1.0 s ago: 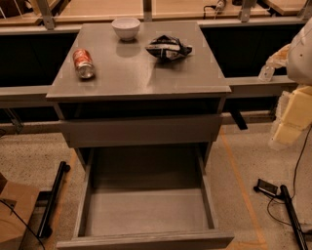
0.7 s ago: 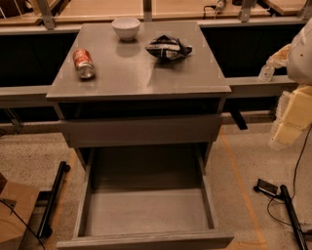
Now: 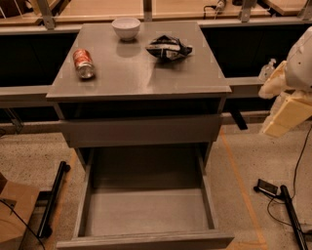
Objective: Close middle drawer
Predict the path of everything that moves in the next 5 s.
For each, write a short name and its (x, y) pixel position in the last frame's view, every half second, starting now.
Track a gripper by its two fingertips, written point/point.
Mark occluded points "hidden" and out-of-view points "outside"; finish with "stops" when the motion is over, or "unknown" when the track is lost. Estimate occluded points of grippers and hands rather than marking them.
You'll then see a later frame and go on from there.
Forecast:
grey middle drawer: (146, 199) (146, 199) (146, 199) (146, 199) (146, 199) (146, 199) (146, 199) (146, 199) (146, 199) (146, 199) (145, 189)
robot gripper: (261, 94)/(265, 132) (253, 127)/(257, 149) (246, 161)/(249, 165) (239, 169)/(242, 173) (229, 187)/(233, 191) (218, 209)/(222, 213) (213, 217)/(216, 221) (211, 225)/(214, 229) (206, 238)/(210, 242) (200, 244)/(203, 248) (195, 240)/(198, 243)

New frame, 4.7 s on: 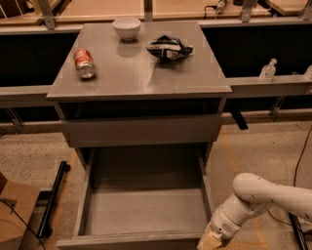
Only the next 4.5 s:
grey middle drawer: (146, 198) (145, 185) (145, 179) (145, 175) (144, 168) (144, 161) (144, 160) (144, 158) (143, 151) (143, 147)
robot gripper: (197, 247)/(201, 248) (194, 236)/(197, 240) (191, 231)/(194, 235) (187, 223)/(190, 227) (177, 205)/(180, 208) (174, 190)/(177, 194) (172, 187)/(175, 190) (168, 183)/(171, 186) (165, 172)/(168, 175) (163, 165)/(166, 168)

